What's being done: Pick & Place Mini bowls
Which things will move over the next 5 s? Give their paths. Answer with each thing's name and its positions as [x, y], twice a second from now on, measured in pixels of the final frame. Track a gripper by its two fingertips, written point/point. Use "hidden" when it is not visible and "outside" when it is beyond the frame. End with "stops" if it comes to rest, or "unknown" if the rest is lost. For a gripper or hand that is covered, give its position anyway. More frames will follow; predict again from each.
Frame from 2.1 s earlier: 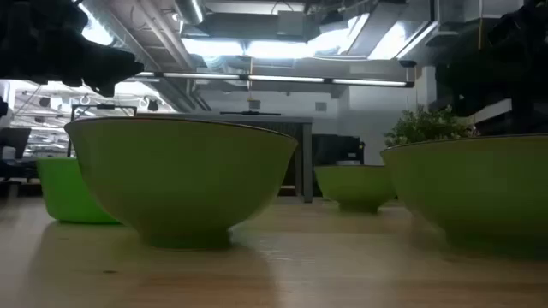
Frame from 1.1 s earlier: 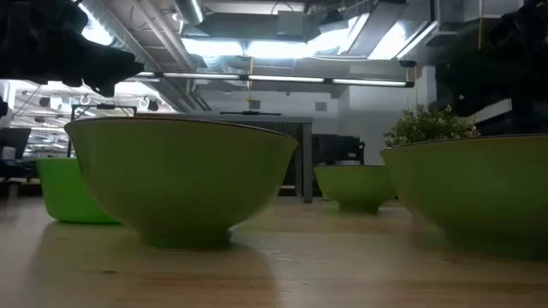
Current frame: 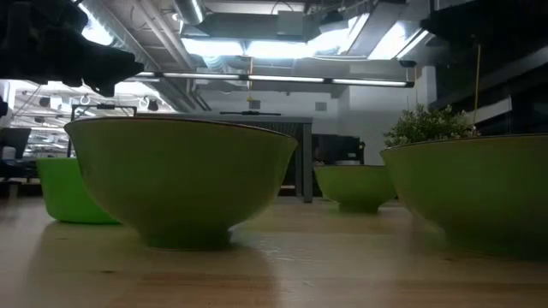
robot's right gripper: [416, 30]/[409, 35] [350, 26]/[351, 26] [310, 48]/[314, 44] [303, 72]/[307, 66] [315, 101]/[318, 96] [317, 116]/[322, 112] [338, 143]/[341, 139] [348, 156]/[352, 153] [354, 147]/[356, 142] [350, 151]/[351, 148] [358, 170]/[359, 166]

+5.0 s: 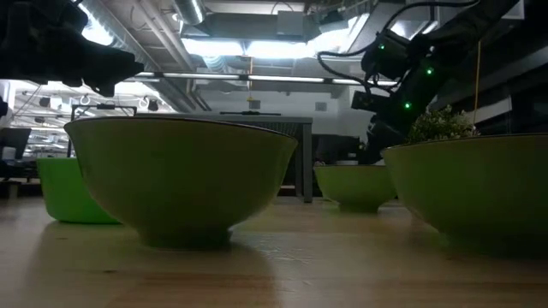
green plastic mini bowl: hidden hidden hidden [351, 160] [322, 108] [296, 62] [283, 60] [273, 79] [272, 90] [274, 99] [277, 107]
robot's right gripper: [358, 170]/[359, 166] [357, 190]/[358, 185] [359, 190]/[359, 190] [343, 157]/[343, 157] [312, 103]/[312, 103] [290, 48]/[290, 48] [281, 54]/[281, 54] [271, 80]/[271, 80] [266, 96]/[266, 96] [276, 102]/[276, 102] [279, 104]/[278, 104]

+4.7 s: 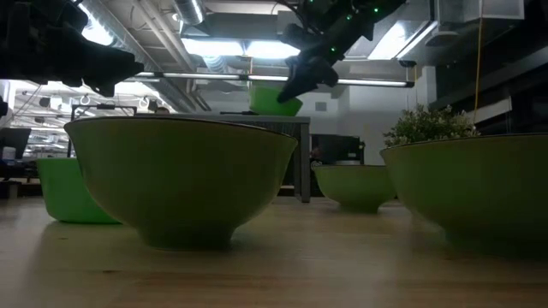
robot's right gripper: [278, 103]/[277, 103] [281, 106]/[280, 104] [276, 96]/[275, 95] [284, 61]/[283, 63] [284, 35]/[283, 42] outside outside outside outside [507, 15]/[496, 48] [491, 41]/[493, 62]

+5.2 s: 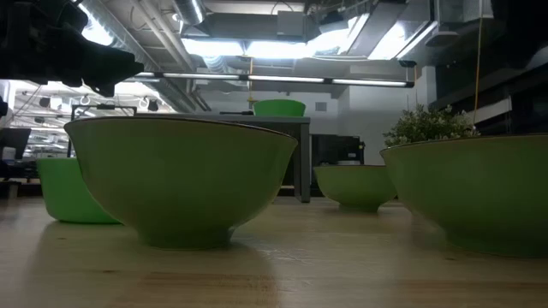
green plastic mini bowl: hidden hidden hidden hidden hidden hidden hidden hidden [336, 9] [322, 1] [320, 0]
robot's right gripper: [519, 51]/[518, 66] [507, 95]/[509, 100] [473, 98]/[468, 101] [466, 122]/[463, 118] [491, 170]/[491, 161] [481, 188]/[483, 180] [470, 188]/[470, 187] [420, 109]/[420, 109] outside outside outside

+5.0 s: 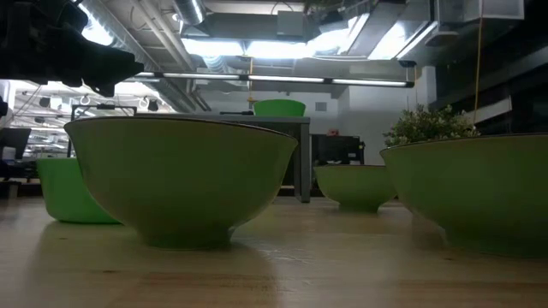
green plastic mini bowl: [320, 0] [285, 13] [280, 38] [282, 65] [284, 93] [283, 95] [283, 96] [283, 96] [284, 96] stops
robot's right gripper: outside outside [267, 41]/[267, 41] [271, 78]/[272, 78] [278, 86]/[279, 86] [278, 87]/[279, 87] [274, 80]/[277, 80] [272, 87]/[275, 88] [274, 89]/[275, 89] [277, 90]/[277, 90] [277, 96]/[278, 96]

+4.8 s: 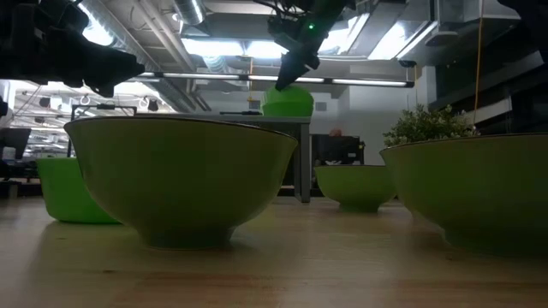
robot's right gripper: [277, 91]/[278, 91] [275, 102]/[276, 102] [272, 101]/[273, 101] [266, 81]/[269, 82] [250, 31]/[256, 38] outside outside outside [366, 88]/[393, 94] [320, 141]/[338, 145] [314, 161]/[331, 161]

